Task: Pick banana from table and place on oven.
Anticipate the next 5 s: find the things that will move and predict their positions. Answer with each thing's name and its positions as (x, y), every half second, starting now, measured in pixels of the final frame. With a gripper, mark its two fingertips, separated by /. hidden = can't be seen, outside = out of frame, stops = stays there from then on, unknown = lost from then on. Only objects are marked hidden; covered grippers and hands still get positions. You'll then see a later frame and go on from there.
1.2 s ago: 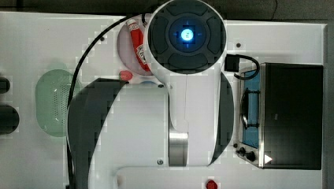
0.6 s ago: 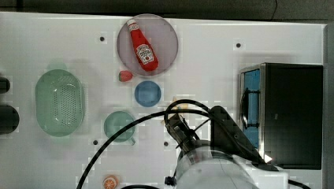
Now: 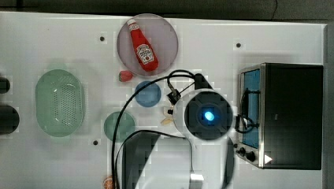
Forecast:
peeled yellow toy banana: (175, 110) (175, 110) hidden hidden (176, 108) (177, 103) (192, 92) (256, 77) (301, 93) hidden hidden
gripper: (195, 127)/(178, 103) (189, 126)/(175, 106) (184, 115)/(169, 97) (175, 128)/(163, 114) (170, 123)/(165, 117) (171, 115)/(166, 109) (183, 110)/(176, 101) (249, 100)/(242, 89) (309, 116)/(301, 107) (313, 131)/(299, 119) (324, 128)/(299, 108)

